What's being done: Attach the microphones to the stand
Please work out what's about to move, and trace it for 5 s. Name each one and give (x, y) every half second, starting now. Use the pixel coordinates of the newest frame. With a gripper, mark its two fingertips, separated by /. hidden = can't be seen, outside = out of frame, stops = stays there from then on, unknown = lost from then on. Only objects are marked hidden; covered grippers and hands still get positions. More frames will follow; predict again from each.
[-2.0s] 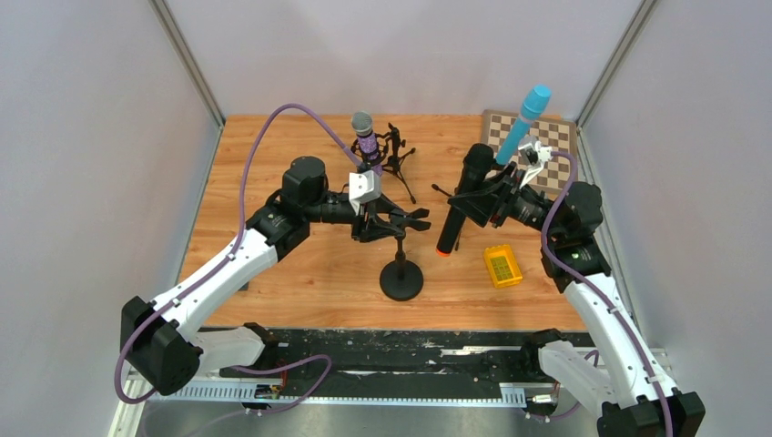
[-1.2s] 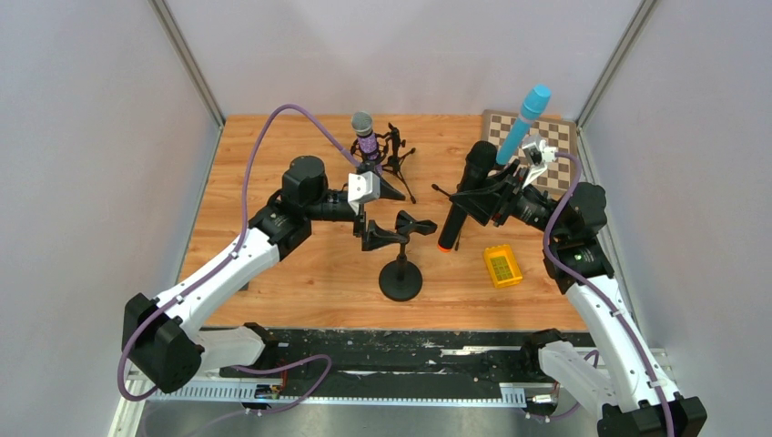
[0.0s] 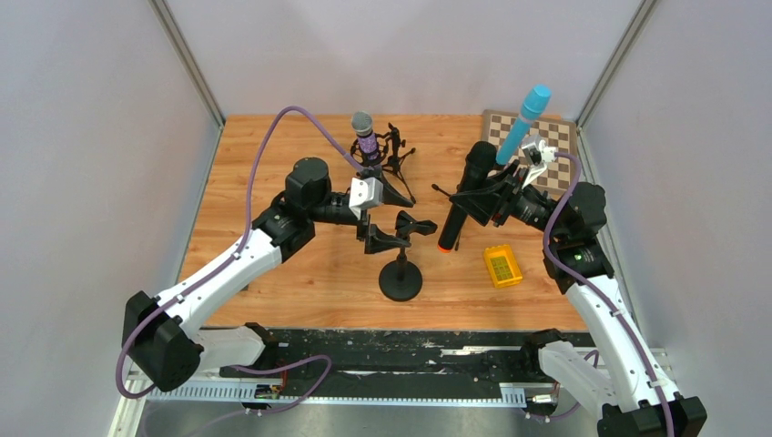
black microphone with orange end: (466, 196) (466, 196) (467, 195) (469, 194) (468, 192) (444, 194) stops
robot's left gripper: (413, 207)/(411, 244) (413, 205)/(412, 242) (412, 225)/(412, 227) (410, 219)/(411, 229) (407, 217)/(409, 230) (407, 217)/(409, 231) (406, 216)/(408, 231) (405, 216)/(408, 231) (401, 206)/(408, 243) (393, 203)/(403, 241) (389, 202)/(402, 237)
robot's right gripper: (452, 194)/(458, 186) (452, 194)/(458, 186) (452, 194)/(458, 186) (455, 192)/(461, 184) (452, 194)/(458, 183) (426, 199)/(432, 186) (421, 200)/(427, 186) (424, 200)/(432, 187) (421, 200)/(429, 188) (415, 207)/(429, 184) (412, 217)/(432, 185)

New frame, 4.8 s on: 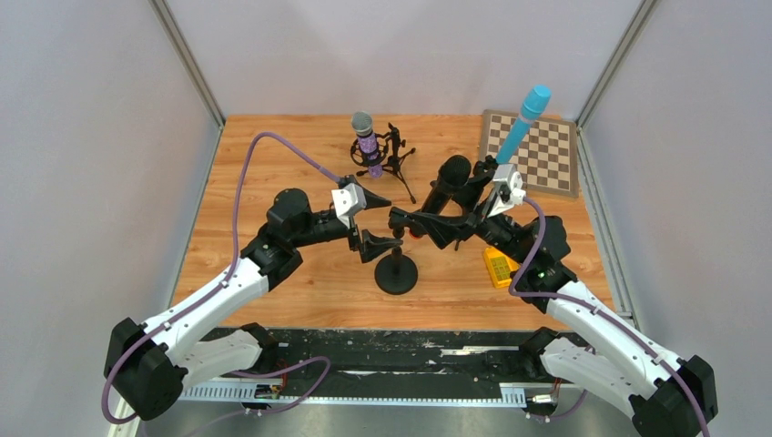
robot's left gripper: (392, 204)/(403, 241) (386, 195)/(400, 231) (403, 189)/(405, 195) (411, 205)/(411, 205) (409, 215)/(409, 215) (407, 220)/(407, 220) (406, 230)/(406, 230) (397, 207)/(411, 238) (374, 187)/(394, 211) (331, 193)/(355, 205) (283, 205)/(317, 212)
robot's right gripper: (412, 212)/(430, 183) (416, 220)/(437, 188) (424, 227)/(448, 200) (426, 226)/(451, 201) (425, 225)/(450, 201) (424, 225)/(450, 201) (425, 225)/(450, 201) (426, 224)/(452, 201) (432, 223)/(458, 202) (461, 219)/(487, 210) (487, 226)/(517, 230)

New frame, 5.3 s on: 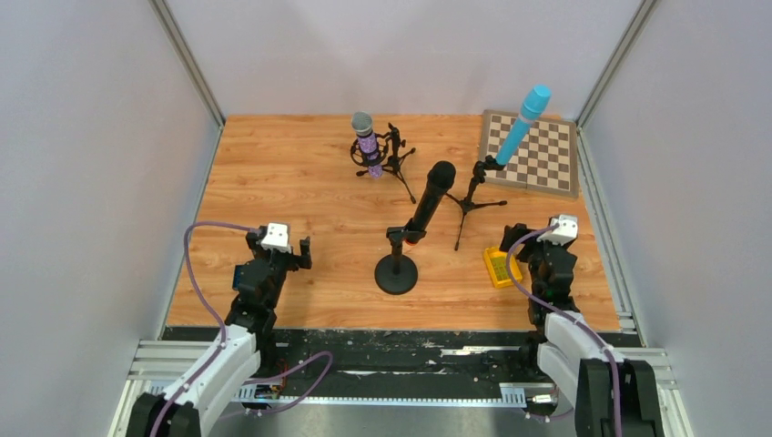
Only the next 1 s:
robot's left gripper: (273, 231)/(307, 236) (263, 220)/(296, 224) (252, 218)/(286, 217)
robot's right gripper: (507, 225)/(541, 232) (506, 219)/(541, 224) (499, 212)/(535, 214)

